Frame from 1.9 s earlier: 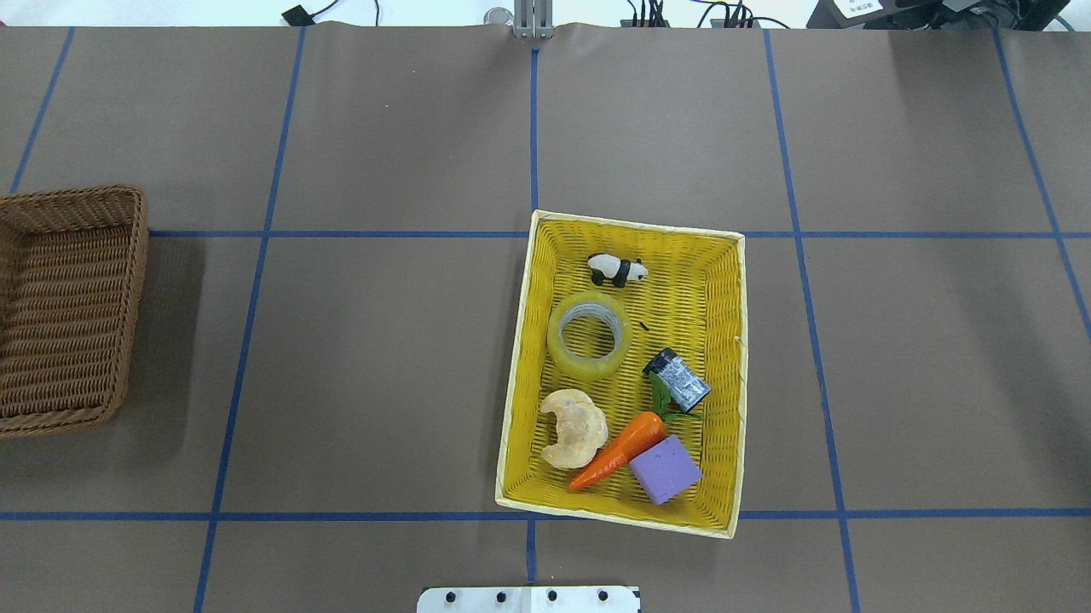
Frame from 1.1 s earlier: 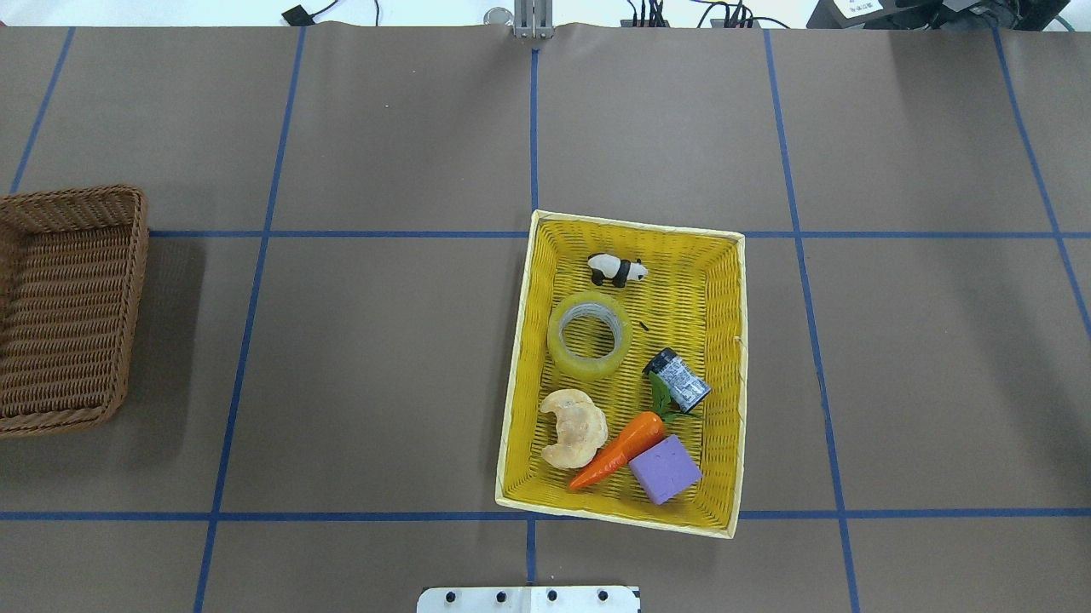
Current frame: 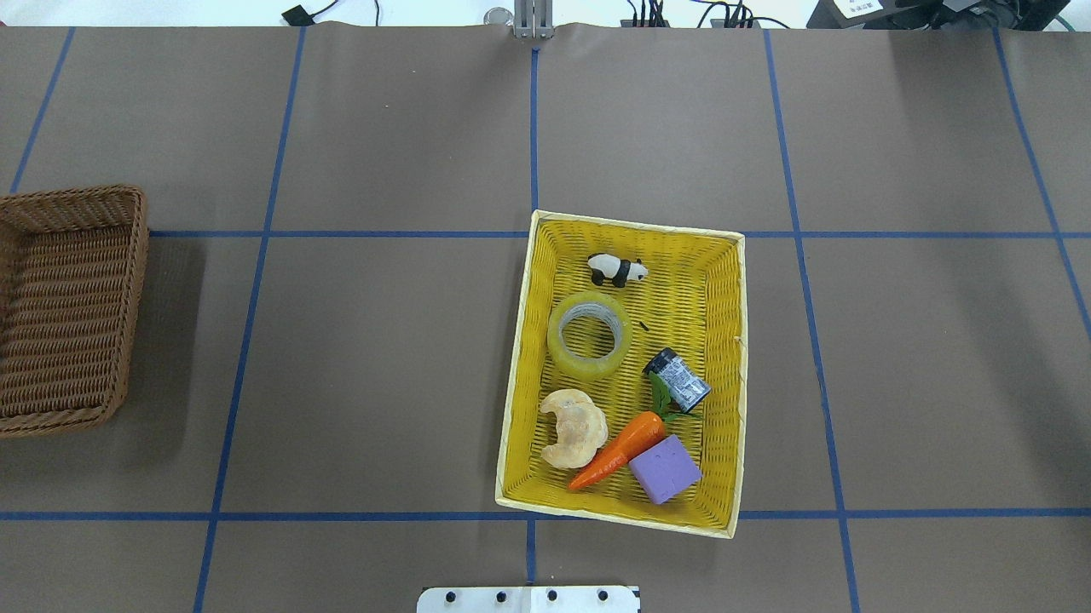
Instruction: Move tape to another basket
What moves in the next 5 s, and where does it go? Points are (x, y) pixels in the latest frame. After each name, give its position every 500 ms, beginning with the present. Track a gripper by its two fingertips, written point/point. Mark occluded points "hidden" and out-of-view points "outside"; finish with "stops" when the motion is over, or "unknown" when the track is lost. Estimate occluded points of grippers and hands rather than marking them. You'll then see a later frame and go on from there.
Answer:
robot's right gripper: outside outside outside (1000, 243)/(1050, 234) (798, 261)/(858, 254) (653, 309)/(718, 304) (614, 335)/(673, 332) (612, 348)/(669, 344) (602, 345)/(653, 342) (598, 334)/(645, 332) (605, 335)/(635, 334)

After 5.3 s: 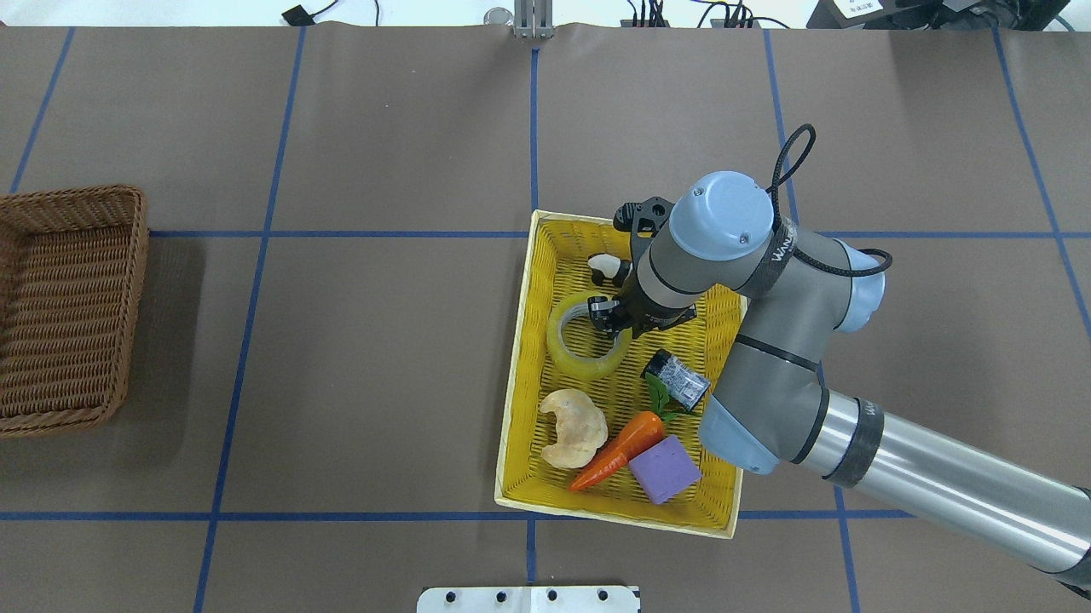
yellow tape roll: (588, 335) (574, 295) (533, 282) (481, 292) (434, 306) (417, 305) (419, 293) (421, 289) (407, 299) (398, 300) (394, 302)
robot's left gripper: outside outside outside/(18, 190) (53, 181)/(93, 168) (171, 182)/(209, 161) (237, 181)/(275, 149) (352, 217)/(368, 156) (356, 236)/(354, 160) (375, 264)/(363, 188) (376, 277)/(361, 205) (381, 289)/(367, 225)
robot's right gripper: (608, 333)/(622, 333) (601, 301)/(616, 304) (565, 289)/(579, 294) (512, 303)/(524, 311) (461, 329)/(470, 338) (435, 330)/(444, 340) (437, 316)/(443, 328) (444, 316)/(448, 330) (422, 332)/(426, 346) (411, 329)/(415, 343) (407, 332)/(411, 346)

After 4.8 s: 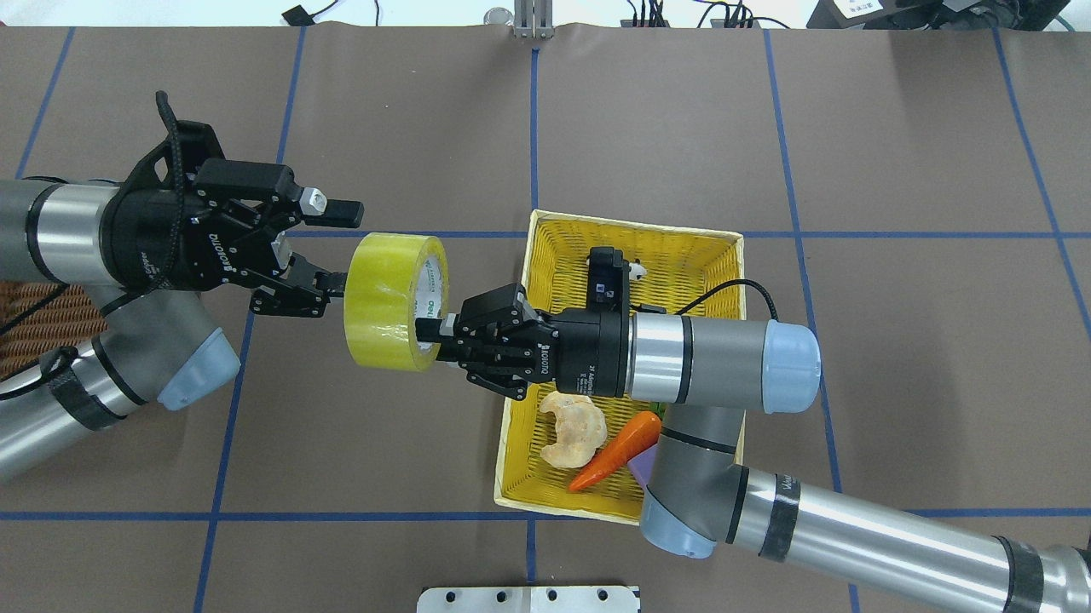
yellow tape roll: (395, 301) (391, 303) (383, 306) (380, 306) (350, 282) (259, 213) (141, 202) (32, 195) (30, 228) (28, 261) (36, 291)
robot's left gripper: (377, 285)/(362, 218) (385, 290)/(372, 232) (386, 275)/(382, 257) (382, 277)/(377, 259) (355, 254)/(350, 237) (226, 184)/(219, 170) (118, 192)/(118, 185) (52, 185)/(58, 181) (26, 194)/(36, 192) (32, 241)/(44, 238) (77, 285)/(91, 281)
robot's right gripper: (409, 331)/(413, 345) (404, 333)/(407, 347) (403, 333)/(408, 351) (424, 317)/(434, 375) (497, 293)/(503, 348) (550, 248)/(571, 285) (675, 202)/(702, 220) (808, 191)/(846, 194) (911, 189)/(958, 173) (949, 193)/(997, 173) (952, 201)/(998, 182)

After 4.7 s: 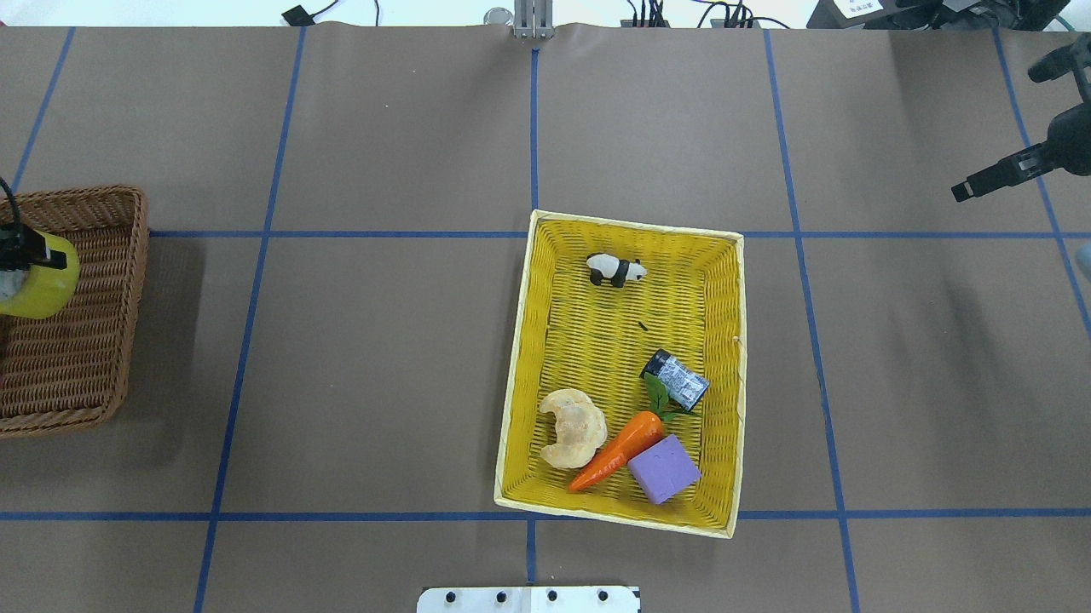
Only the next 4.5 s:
yellow tape roll: (27, 274) (42, 302) (56, 329) stops
robot's left gripper: (51, 263)/(64, 259) (88, 301)/(102, 298) (90, 323)/(106, 321) (57, 316)/(105, 312) (10, 282)/(69, 275) outside outside outside stops
robot's right gripper: (953, 196)/(1000, 176) (950, 204)/(996, 185) (944, 212)/(991, 194) (942, 213)/(987, 195) (953, 203)/(1000, 187) (1027, 182)/(1082, 165) outside outside stops

